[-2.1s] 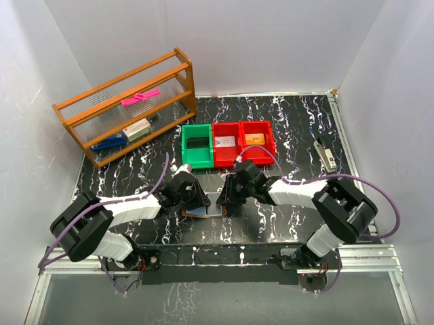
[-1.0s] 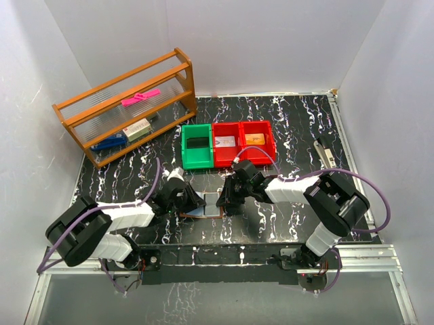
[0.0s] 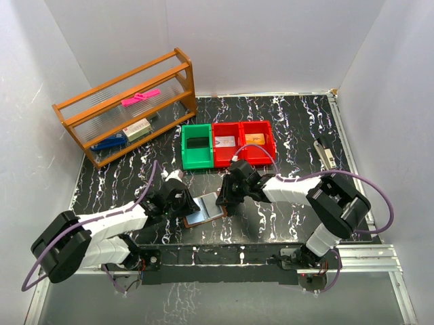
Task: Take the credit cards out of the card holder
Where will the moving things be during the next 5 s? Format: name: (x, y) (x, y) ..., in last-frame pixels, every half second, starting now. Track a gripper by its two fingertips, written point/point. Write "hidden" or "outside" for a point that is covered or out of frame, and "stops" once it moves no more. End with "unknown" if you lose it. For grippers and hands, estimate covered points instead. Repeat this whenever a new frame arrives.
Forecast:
robot's right gripper: (217, 202)/(221, 202) (215, 198)/(219, 199) (211, 203)/(214, 203) (210, 203)/(213, 204) (211, 203)/(215, 203) (211, 203)/(214, 204) (212, 202)/(216, 203) (208, 205)/(212, 205) (209, 205)/(211, 206) (213, 205)/(216, 205) (214, 206)/(217, 206)

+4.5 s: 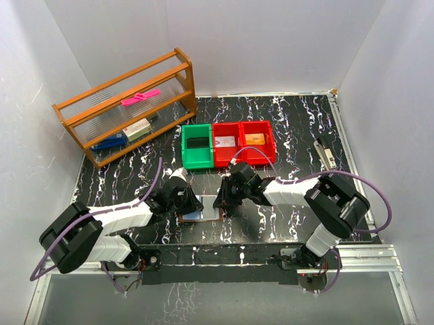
brown card holder: (201, 209) (201, 210) (201, 211) (201, 212) (200, 212) (199, 210) (198, 211) (196, 213) (195, 214) stops
robot's left gripper: (202, 206)/(203, 206) (201, 209)/(202, 208) (201, 209)/(203, 209) (201, 210)/(202, 209) (200, 210)/(204, 208) (202, 208)/(203, 208) (198, 209)/(199, 208) (197, 211)/(198, 210) (195, 209)/(196, 209) (199, 210)/(203, 208) (193, 212)/(199, 209)

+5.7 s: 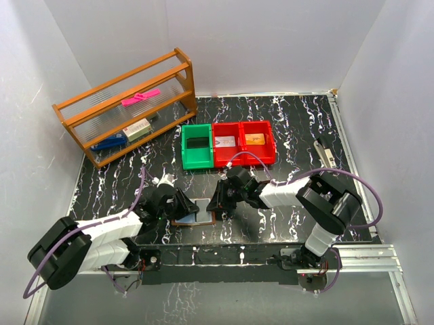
brown card holder: (193, 212) (193, 212) (194, 215) (195, 215) (195, 216) (195, 216) (191, 217) (186, 218) (184, 218) (184, 218) (188, 217)
robot's left gripper: (195, 210)/(198, 208) (196, 210)/(196, 209) (195, 211)/(196, 211) (192, 204)/(193, 204) (177, 213)/(183, 212) (177, 213)/(183, 212) (184, 213)/(187, 213) (177, 212)/(187, 209) (182, 217)/(188, 214) stops
robot's right gripper: (207, 209)/(210, 210) (206, 209)/(209, 210) (206, 208)/(210, 209) (211, 207)/(215, 208) (201, 205)/(206, 205) (204, 206)/(210, 206) (201, 209)/(205, 209) (195, 208)/(200, 209) stops

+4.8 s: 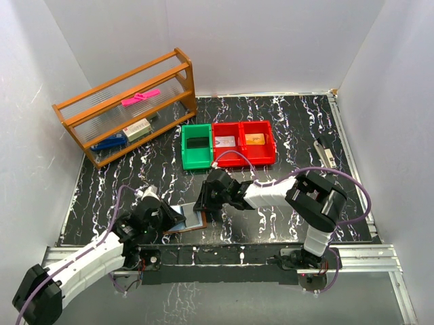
brown card holder: (184, 218) (195, 214) (196, 213) (194, 212) (194, 210) (194, 210) (193, 207) (193, 207) (193, 208) (192, 210) (198, 207)
robot's left gripper: (183, 218)/(184, 217) (194, 213)/(195, 213) (194, 211)/(196, 210) (194, 209)/(195, 208) (195, 207)/(197, 206) (196, 207)/(198, 206) (197, 205)/(198, 205) (198, 206)/(199, 205) (197, 205)/(197, 204) (195, 208)/(196, 208) (180, 201)/(192, 198)
robot's right gripper: (194, 208)/(199, 209) (206, 201)/(211, 202) (208, 205)/(214, 205) (206, 207)/(211, 207) (206, 207)/(211, 207) (206, 207)/(210, 208) (206, 207)/(211, 208) (206, 207)/(210, 208) (207, 206)/(211, 207) (207, 207)/(209, 207) (213, 203)/(214, 203)

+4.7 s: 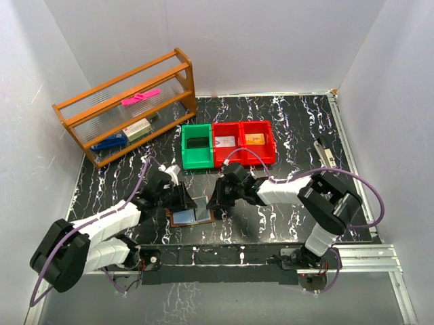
brown card holder: (191, 211) (202, 205) (210, 201) stops
robot's left gripper: (193, 206)/(197, 205) (176, 205)/(188, 202) (189, 208)/(193, 207) (185, 204)/(190, 203) (193, 203)/(198, 202) (194, 207)/(196, 207) (194, 207)/(195, 207) (191, 206)/(196, 205) (201, 199)/(205, 198) (202, 203)/(203, 203) (201, 203)/(202, 203)
robot's right gripper: (207, 206)/(209, 206) (216, 197)/(218, 197) (205, 194)/(209, 195) (197, 191)/(204, 192) (206, 197)/(211, 199) (208, 202)/(211, 203) (211, 201)/(212, 201) (217, 199)/(218, 200) (218, 200)/(219, 201) (216, 200)/(218, 201) (212, 199)/(216, 201)

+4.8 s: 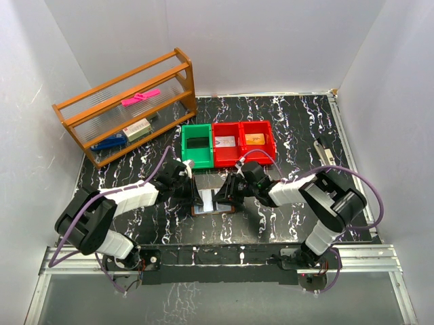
robot's left gripper: (201, 203)/(202, 203) (202, 203)/(202, 203) (201, 203)/(202, 203) (197, 203)/(202, 202) (178, 190)/(197, 187) (162, 192)/(185, 187) (159, 196)/(182, 191) (156, 187)/(180, 185) stops
robot's right gripper: (213, 199)/(217, 201) (211, 200)/(214, 201) (217, 195)/(218, 195) (226, 186)/(227, 186) (239, 155)/(241, 154) (233, 141)/(234, 139) (227, 136)/(228, 135) (227, 137)/(228, 135) (226, 141)/(227, 137) (224, 142)/(227, 131) (216, 142)/(227, 138)

